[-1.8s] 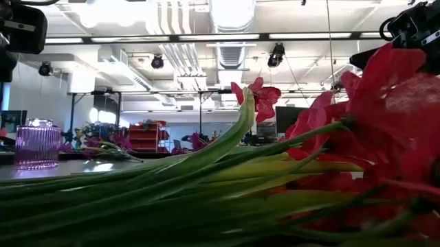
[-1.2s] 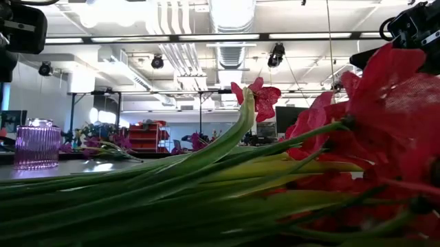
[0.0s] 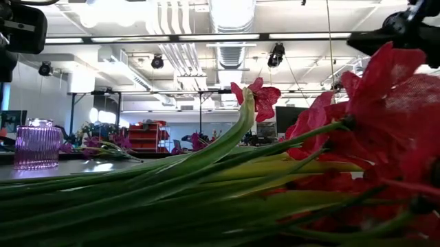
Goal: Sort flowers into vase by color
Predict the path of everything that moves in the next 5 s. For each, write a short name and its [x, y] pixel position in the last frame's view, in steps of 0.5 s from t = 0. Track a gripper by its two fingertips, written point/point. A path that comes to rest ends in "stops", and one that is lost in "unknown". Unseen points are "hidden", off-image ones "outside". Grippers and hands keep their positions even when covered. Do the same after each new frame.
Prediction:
white tulip: hidden hidden hidden hidden hidden hidden [205, 122] [254, 86] [336, 25] [369, 26] [377, 29]
right gripper: [346, 41]/[349, 44] [309, 68]/[313, 71] [277, 84]/[296, 90] [245, 101]/[278, 110] [220, 114]/[261, 124] [217, 114]/[243, 119] [215, 113]/[226, 114] outside outside [364, 16]/[367, 19] [360, 10]/[363, 13]

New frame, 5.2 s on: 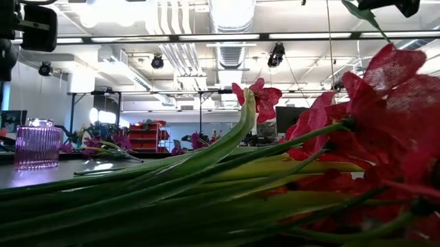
white tulip: [377, 26] [379, 41] [387, 59] [388, 64] stops
pink tulip: hidden hidden hidden hidden hidden hidden hidden hidden hidden [189, 88] [132, 51]
left gripper: outside outside outside [77, 36]/[81, 33] [91, 35]/[96, 30] [144, 45]/[149, 35] [170, 105]/[182, 96] [181, 147]/[197, 142] [188, 158]/[196, 156] [201, 101]/[206, 98] [145, 34]/[151, 26]
right gripper: [357, 6]/[361, 9] [360, 21]/[364, 24] [376, 10]/[377, 22] outside outside outside outside outside outside outside outside

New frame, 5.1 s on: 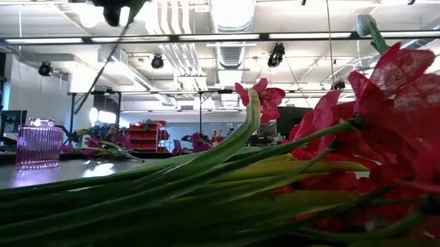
pink tulip: [118, 41] [88, 42] [64, 43] [66, 48] [69, 52] [71, 56] [72, 59] [68, 61] [57, 62] [54, 67] [51, 70]
purple ribbed glass vase: [38, 145] [33, 144] [28, 144] [24, 144] [20, 145] [21, 145] [28, 145] [31, 145] stops
left gripper: [131, 21]/[136, 12] [99, 19]/[105, 12] [75, 18]/[80, 13] [79, 21]/[84, 16] [82, 25]/[88, 19] [84, 27]/[89, 22] [84, 28]/[90, 23] [78, 27]/[86, 21] [59, 23]/[73, 14] [43, 27]/[69, 19] [26, 19]/[51, 21]

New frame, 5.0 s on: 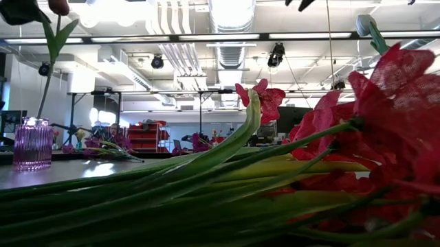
pink tulip: [51, 70] [50, 88] stops
pink tulip: hidden hidden hidden hidden hidden hidden [261, 45] [226, 8] [211, 5] hidden hidden
right gripper: [287, 5]/[300, 11] [295, 32]/[308, 36] [297, 72]/[309, 75] [300, 112]/[310, 115] [302, 152]/[311, 154] [304, 139]/[309, 140] [261, 36]/[265, 38] outside outside outside outside

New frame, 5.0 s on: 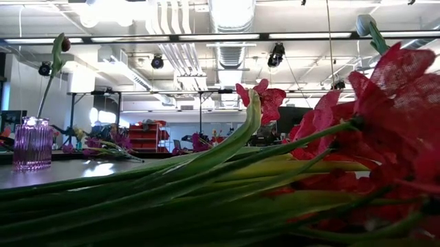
pink tulip: hidden [74, 26] [71, 25] [68, 24] [55, 25] [52, 40] [53, 47] [56, 57] [58, 63] stops
purple ribbed glass vase: [33, 145] [33, 145] [27, 145] [19, 145] stops
left gripper: outside [74, 10]/[82, 5] [72, 12]/[81, 8] [70, 15]/[80, 11] [60, 14]/[70, 11] [63, 29]/[78, 29] outside outside outside outside outside
right gripper: outside outside outside outside outside outside outside outside [221, 77]/[237, 84] [221, 140]/[238, 141] [221, 132]/[233, 133]

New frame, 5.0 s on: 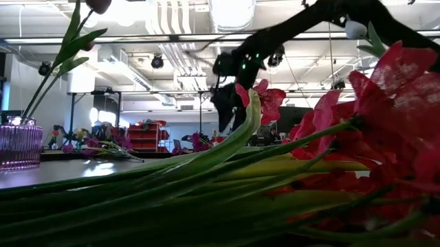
purple flower sprig: [210, 145] [210, 145] [210, 145] [210, 145] [212, 141] [221, 128] hidden hidden hidden hidden hidden
right gripper: [221, 132]/[233, 133] [238, 139]/[251, 140] [244, 147]/[256, 148] [238, 151]/[247, 152] [240, 145]/[244, 147] [248, 105]/[253, 107] [253, 5]/[258, 8] outside outside outside outside

